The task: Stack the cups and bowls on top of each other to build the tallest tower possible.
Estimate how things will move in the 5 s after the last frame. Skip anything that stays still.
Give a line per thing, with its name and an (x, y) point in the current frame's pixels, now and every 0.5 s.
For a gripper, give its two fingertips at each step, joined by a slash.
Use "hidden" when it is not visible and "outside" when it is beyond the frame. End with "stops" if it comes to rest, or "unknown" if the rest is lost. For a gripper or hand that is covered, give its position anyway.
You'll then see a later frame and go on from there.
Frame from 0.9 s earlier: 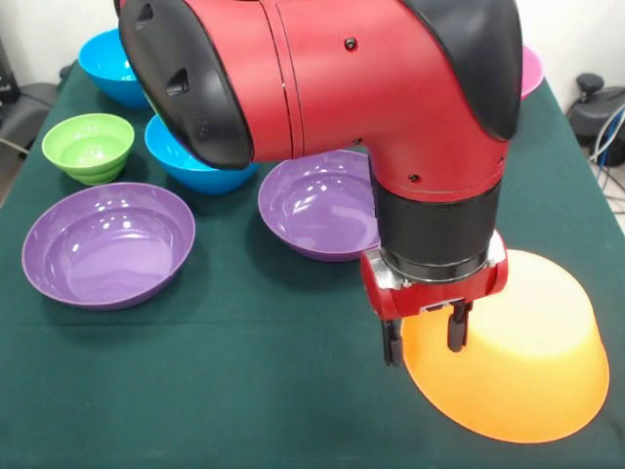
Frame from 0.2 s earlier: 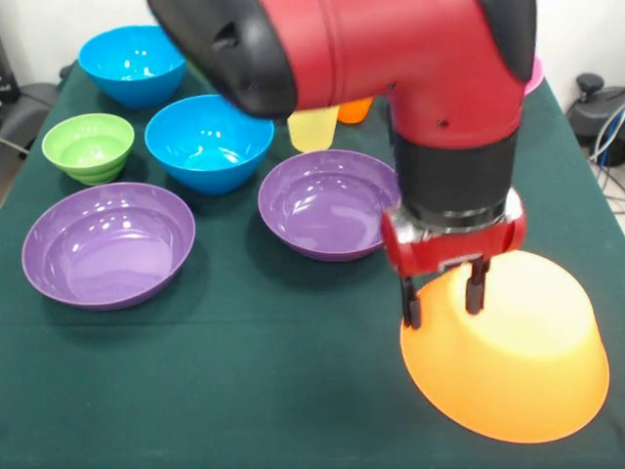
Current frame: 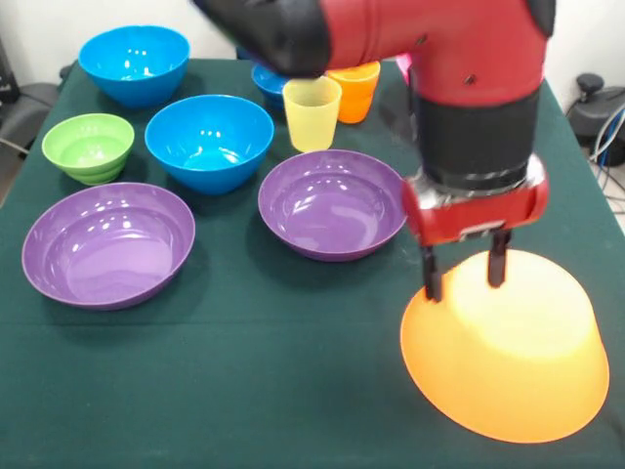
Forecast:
large orange bowl: (505, 347) (505, 347) (505, 347) (505, 347) (505, 347) (502, 350) (484, 362) (451, 375) (432, 376) stops
red robot gripper: (434, 299)/(495, 285) (505, 283)/(560, 268) (565, 261)/(609, 248) (597, 247)/(623, 239) (592, 268)/(623, 264) (575, 289)/(622, 288) (571, 318)/(619, 316) (551, 350)/(602, 348) (541, 372)/(594, 370) (567, 381)/(616, 382) (575, 381)/(623, 382)

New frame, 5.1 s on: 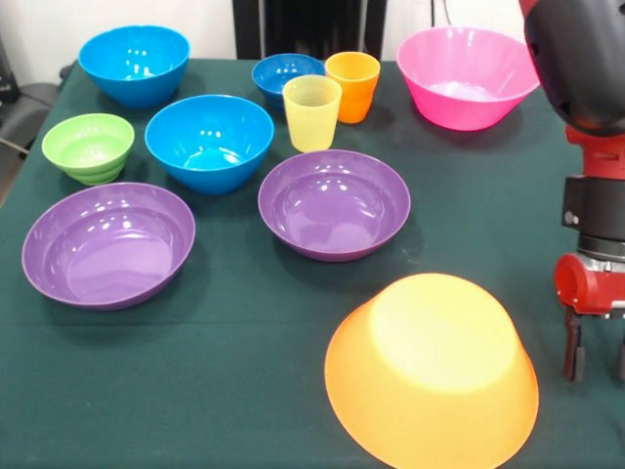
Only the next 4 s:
large orange bowl: (432, 376) (432, 376) (432, 376) (411, 370) (385, 355) (376, 345) (378, 340) stops
red robot gripper: (574, 380)/(623, 381) (562, 399)/(612, 397) (535, 411)/(587, 410) (482, 411)/(540, 412) (432, 398)/(494, 404) (420, 389)/(484, 395) (465, 377)/(527, 382) (511, 351)/(569, 355) (521, 321)/(579, 324)

